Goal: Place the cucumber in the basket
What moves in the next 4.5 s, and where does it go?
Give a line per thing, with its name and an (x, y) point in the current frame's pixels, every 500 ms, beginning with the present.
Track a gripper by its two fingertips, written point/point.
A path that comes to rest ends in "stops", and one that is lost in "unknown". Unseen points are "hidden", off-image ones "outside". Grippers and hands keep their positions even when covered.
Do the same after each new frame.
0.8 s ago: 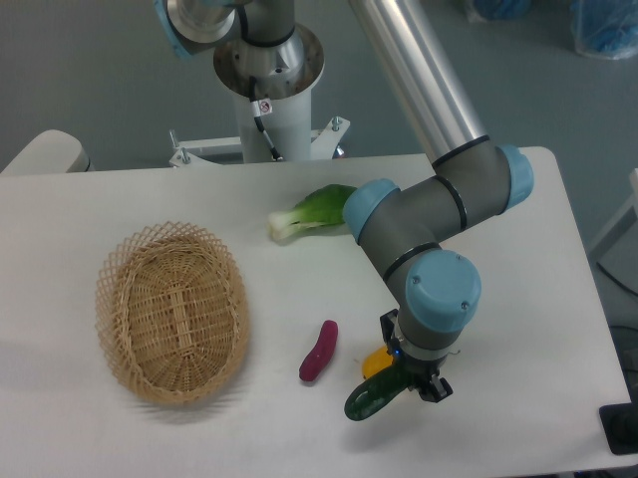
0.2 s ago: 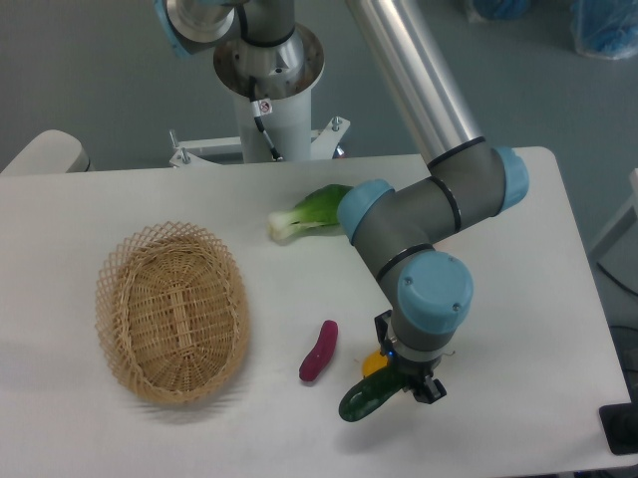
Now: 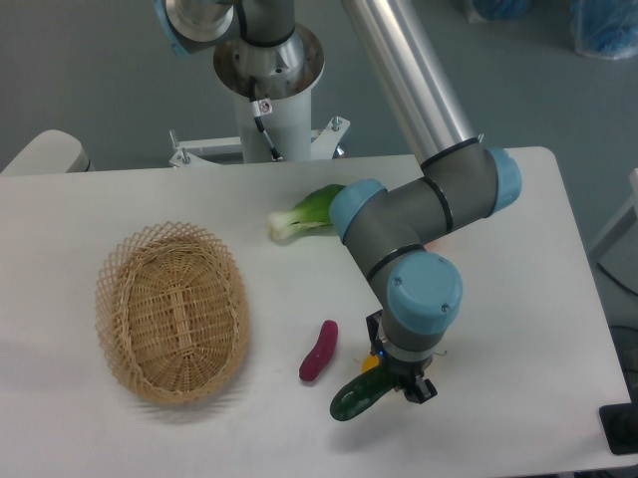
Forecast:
dark green cucumber: (380, 383) (332, 362) (255, 323) (196, 303) (173, 305) (167, 306) stops
gripper: (398, 383)/(391, 371) (360, 363)/(352, 351) (269, 314)/(261, 304) (203, 294)/(194, 285) (188, 298)/(178, 289) (199, 313)/(157, 282) (218, 332)/(172, 301) (290, 360)/(241, 330) (365, 388)/(318, 350) (398, 408)/(355, 365)

